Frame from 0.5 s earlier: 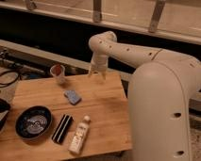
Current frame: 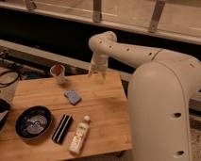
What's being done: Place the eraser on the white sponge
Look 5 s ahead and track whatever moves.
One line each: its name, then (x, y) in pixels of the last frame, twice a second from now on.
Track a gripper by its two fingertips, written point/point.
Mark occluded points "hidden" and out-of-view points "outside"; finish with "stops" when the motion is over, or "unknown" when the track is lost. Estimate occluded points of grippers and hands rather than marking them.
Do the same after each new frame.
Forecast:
robot gripper: (89, 77)/(104, 79) (86, 79)/(103, 81) (82, 82)/(101, 82) (79, 84)/(100, 84) (75, 87)/(98, 85) (71, 89)/(96, 87) (68, 91)/(95, 88) (64, 94)/(93, 90) (61, 96)/(92, 91) (57, 98)/(90, 93) (55, 104)/(88, 97)

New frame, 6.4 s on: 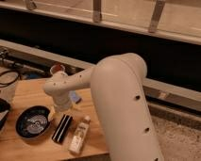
black striped eraser: (62, 129) (63, 129) (64, 129) (65, 129) (66, 129) (67, 130) (68, 130) (69, 126) (69, 122) (70, 118) (70, 114)
robot gripper: (50, 121)/(81, 110) (52, 121)/(81, 111) (55, 122)/(81, 113) (57, 122)/(80, 114) (60, 123)/(80, 116) (62, 123)/(80, 117) (65, 123)/(80, 119) (65, 120)/(80, 116) (66, 116)/(80, 112) (67, 112)/(81, 108) (67, 108)/(81, 104)

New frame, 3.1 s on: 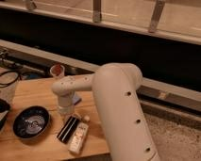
black striped eraser: (68, 130) (69, 126) (69, 121) (70, 117) (70, 113) (71, 109) (72, 105) (72, 101) (73, 96) (73, 92) (74, 88)
robot gripper: (65, 123)/(79, 119) (66, 119)/(80, 115) (66, 115)/(80, 111) (67, 111)/(81, 107) (67, 107)/(81, 103) (68, 103)/(81, 99) (68, 98)/(82, 95) (69, 94)/(82, 91) (70, 90)/(83, 87) (70, 86)/(83, 83) (71, 82)/(84, 79)

